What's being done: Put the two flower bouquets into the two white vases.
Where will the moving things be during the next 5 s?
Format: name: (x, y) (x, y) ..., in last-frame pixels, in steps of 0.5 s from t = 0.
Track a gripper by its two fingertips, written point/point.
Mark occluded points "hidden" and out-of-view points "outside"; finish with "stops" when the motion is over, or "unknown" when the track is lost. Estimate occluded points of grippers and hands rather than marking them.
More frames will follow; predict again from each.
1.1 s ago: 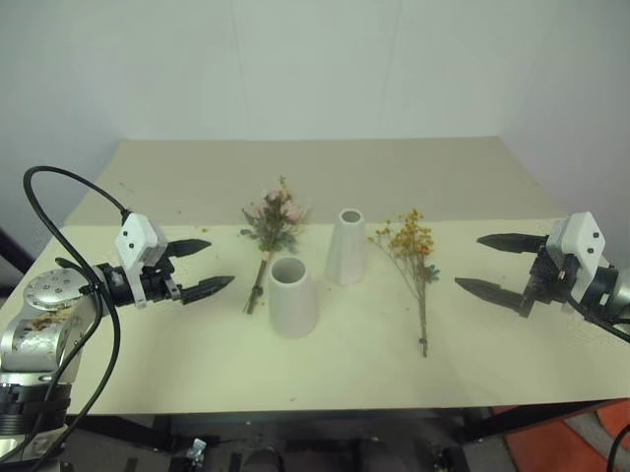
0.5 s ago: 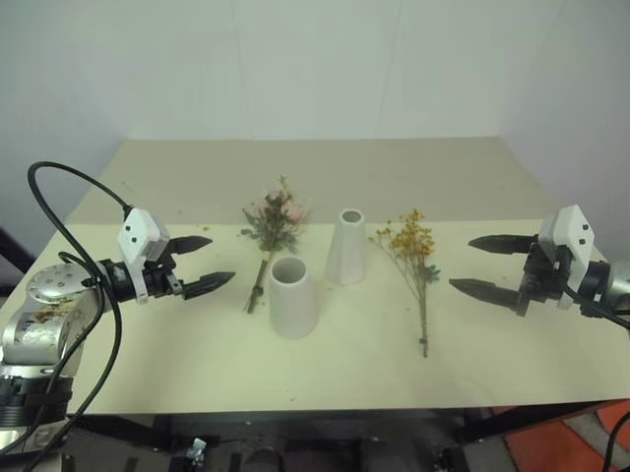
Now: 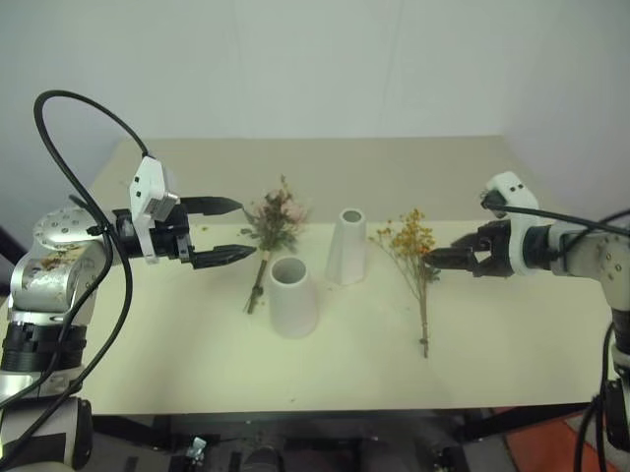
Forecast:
yellow flower bouquet: (409, 264) (409, 264) (406, 217) (400, 140) (395, 63) (372, 86) (350, 111) (341, 148) (352, 167) stops
left gripper: (243, 206)/(257, 249) (268, 189)/(274, 236) (272, 189)/(279, 233) (270, 190)/(278, 232) (268, 191)/(277, 231) (266, 192)/(276, 231) (266, 192)/(276, 231) (264, 192)/(274, 230) (252, 203)/(266, 235) (246, 250)/(269, 260) (253, 250)/(267, 259)
right gripper: (449, 246)/(422, 258) (419, 290)/(407, 298) (403, 260)/(394, 266) (390, 193)/(381, 197) (376, 126)/(368, 128) (361, 149)/(353, 150) (350, 179)/(342, 181) (353, 196)/(334, 203) (379, 196)/(348, 218) (387, 216)/(370, 251) (381, 221)/(366, 258)

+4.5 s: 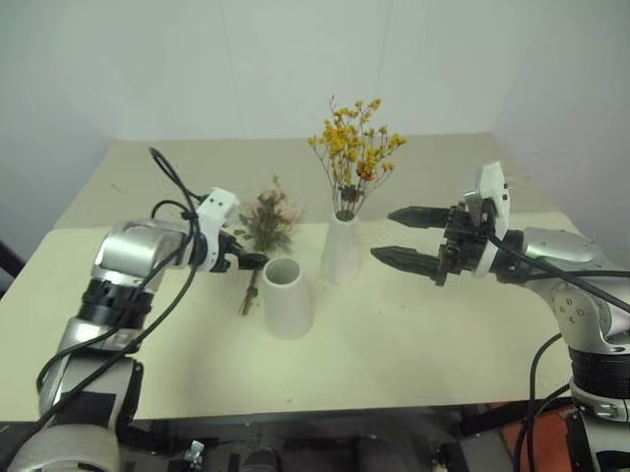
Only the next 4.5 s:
pink rose bouquet: (272, 232) (273, 230) (270, 204) (252, 98) (252, 68) (279, 80) (297, 105) (303, 128) (291, 161) (279, 193)
left gripper: (246, 250)/(269, 260) (253, 250)/(267, 259) (255, 233)/(263, 240) (241, 156)/(253, 161) (254, 127)/(266, 130) (280, 144)/(295, 148) (289, 176)/(306, 186) (288, 199)/(311, 219) (279, 225)/(298, 254) (270, 252)/(285, 288)
right gripper: (387, 216)/(370, 251) (381, 221)/(366, 258) (378, 228)/(367, 269) (388, 245)/(385, 289) (392, 247)/(388, 291) (391, 246)/(387, 290) (391, 247)/(386, 291) (391, 247)/(386, 291) (390, 242)/(384, 285) (389, 237)/(382, 279)

